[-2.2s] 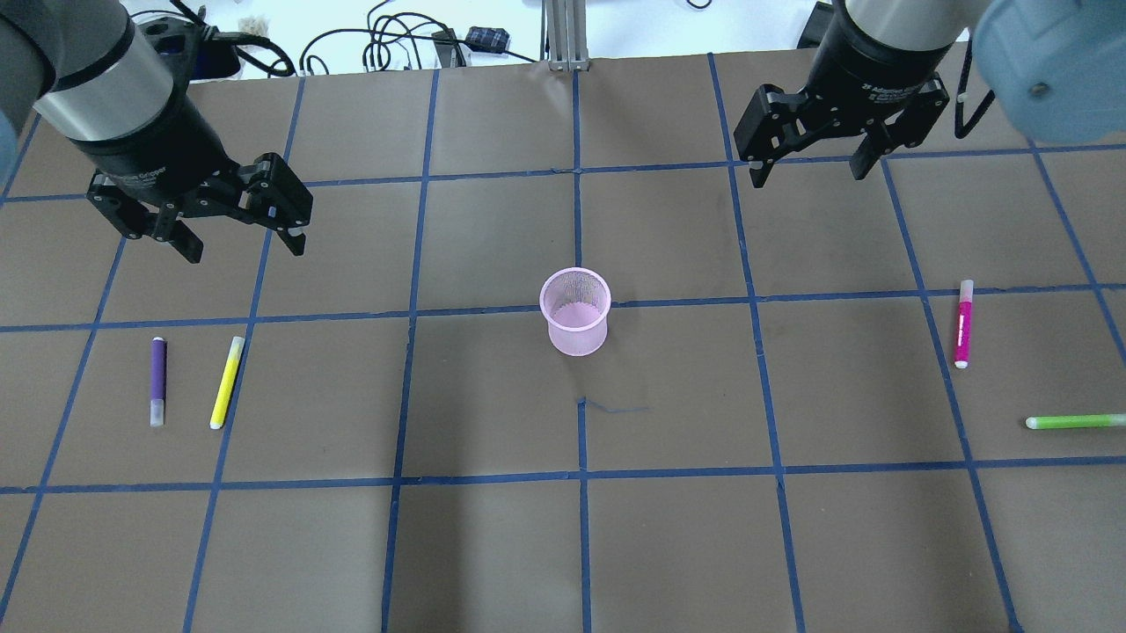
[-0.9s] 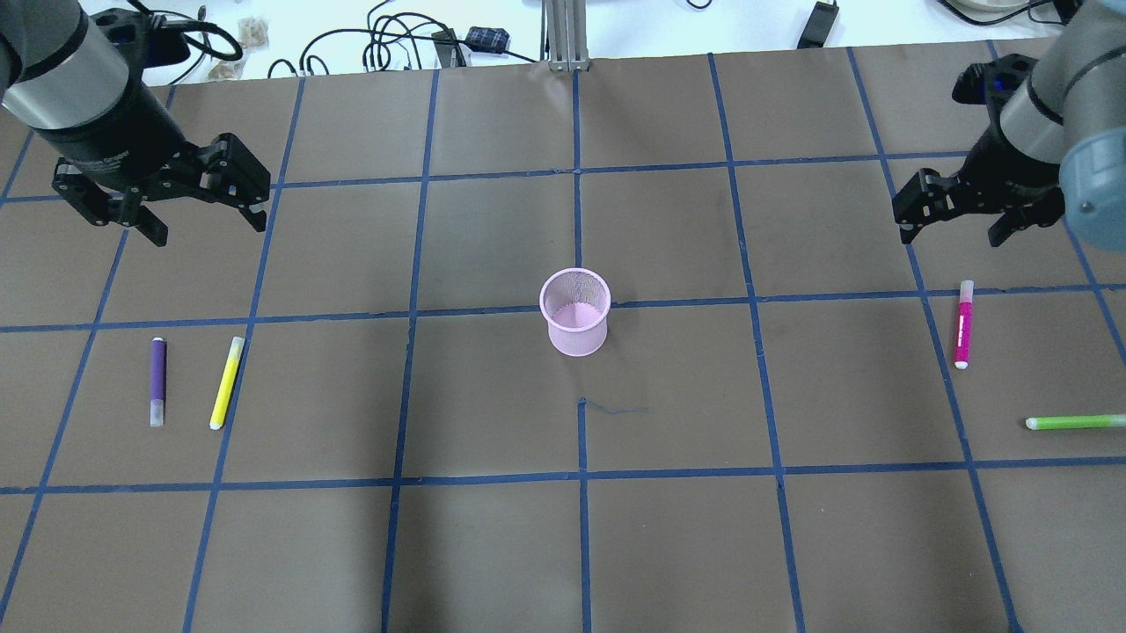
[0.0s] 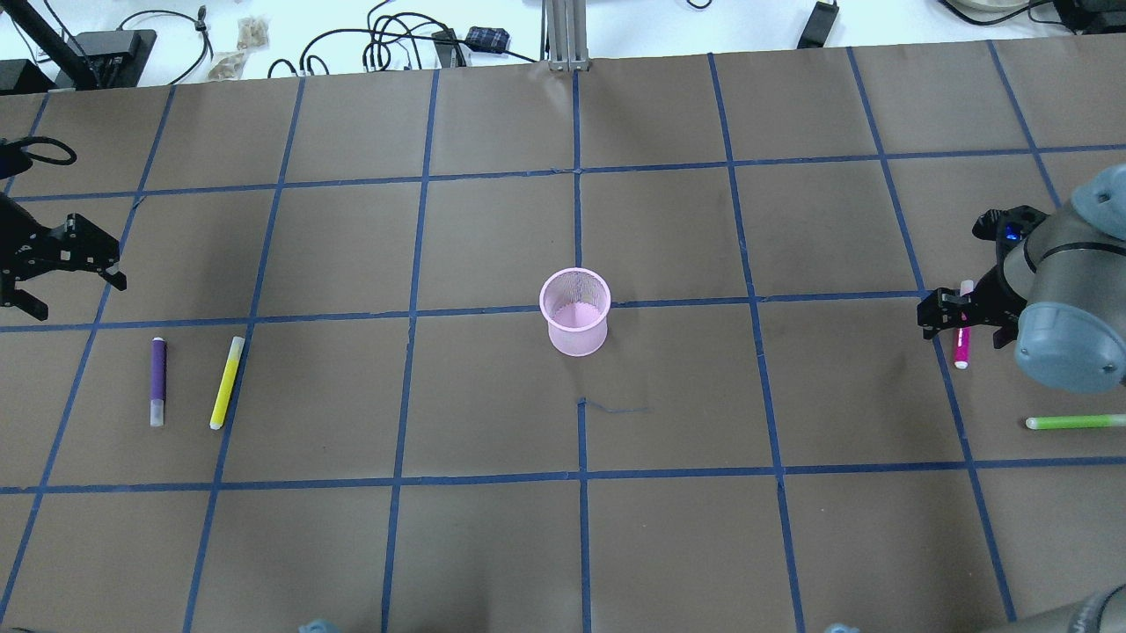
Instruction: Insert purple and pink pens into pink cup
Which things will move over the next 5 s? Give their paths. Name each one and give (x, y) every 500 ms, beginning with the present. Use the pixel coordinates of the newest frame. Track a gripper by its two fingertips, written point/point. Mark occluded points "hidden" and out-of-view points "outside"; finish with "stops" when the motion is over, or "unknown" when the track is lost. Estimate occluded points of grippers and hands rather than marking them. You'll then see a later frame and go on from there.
purple pen: (157, 382) (157, 382) (157, 382) (158, 381) (164, 378) (158, 364) (138, 335) (117, 305) (129, 273) (175, 238) (240, 209)
pink pen: (964, 324) (964, 324) (964, 324) (965, 318) (968, 302) (910, 290) (767, 285) (624, 279) (550, 287) (545, 296) (555, 301)
robot's left gripper: (52, 313)/(124, 286) (81, 324)/(145, 298) (118, 342)/(177, 317) (138, 351)/(189, 329) (160, 348)/(179, 339) (152, 337)/(163, 332) (113, 304)/(125, 300) (98, 266)/(110, 262) (122, 230)/(135, 227) (167, 191)/(181, 189) (235, 160)/(248, 158)
robot's right gripper: (928, 331)/(997, 340) (941, 341)/(988, 347) (954, 345)/(983, 349) (956, 344)/(979, 348) (972, 336)/(984, 338) (923, 295)/(935, 297) (754, 264)/(765, 269) (593, 280)/(602, 290) (528, 288)/(534, 300) (523, 298)/(528, 309) (533, 303)/(538, 315)

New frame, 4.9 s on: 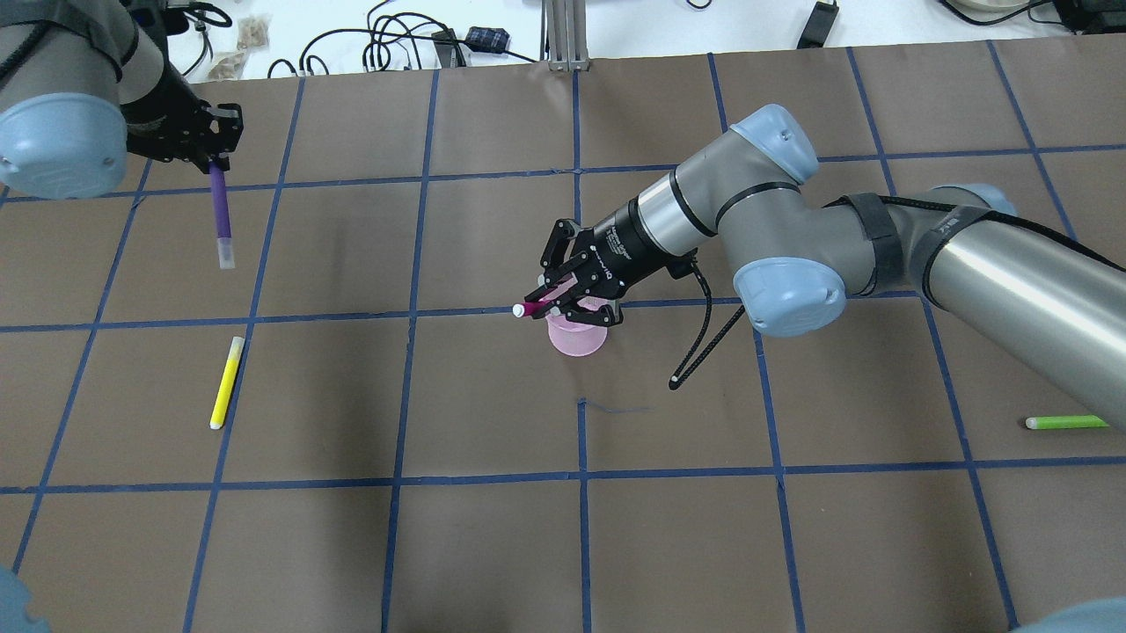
purple pen: (220, 215) (290, 195) (396, 197) (508, 226) (559, 252) (569, 277) (573, 287) (582, 297) stops
pink pen: (551, 297) (565, 312) stops
robot's left gripper: (213, 168)/(226, 166) (278, 145)/(292, 142) (381, 145)/(394, 140) (484, 179)/(496, 172) (525, 206)/(536, 199) (535, 228)/(546, 221) (536, 240)/(547, 232) (543, 252)/(559, 241) (519, 249)/(578, 214) (425, 212)/(497, 196) (275, 188)/(359, 172)
robot's right gripper: (530, 301)/(535, 313) (557, 266)/(579, 310) (636, 174)/(682, 232) (798, 156)/(876, 191) (865, 157)/(954, 179) (886, 152)/(976, 174) (893, 151)/(984, 172) (902, 139)/(995, 161) (876, 126)/(972, 145) (822, 142)/(915, 158) (752, 149)/(843, 162)

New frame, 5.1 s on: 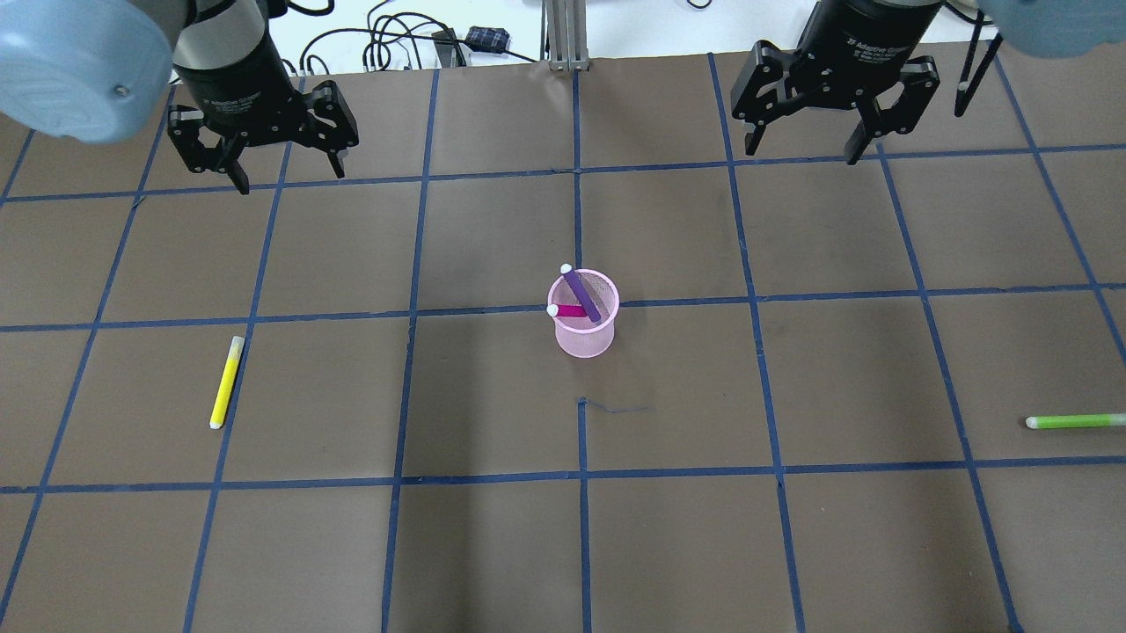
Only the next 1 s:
robot's left gripper: (253, 190)/(339, 174) (253, 236)/(342, 223) (231, 255)/(323, 245)
robot's right gripper: (753, 150)/(844, 159) (770, 158)/(864, 158) (780, 164)/(873, 159)

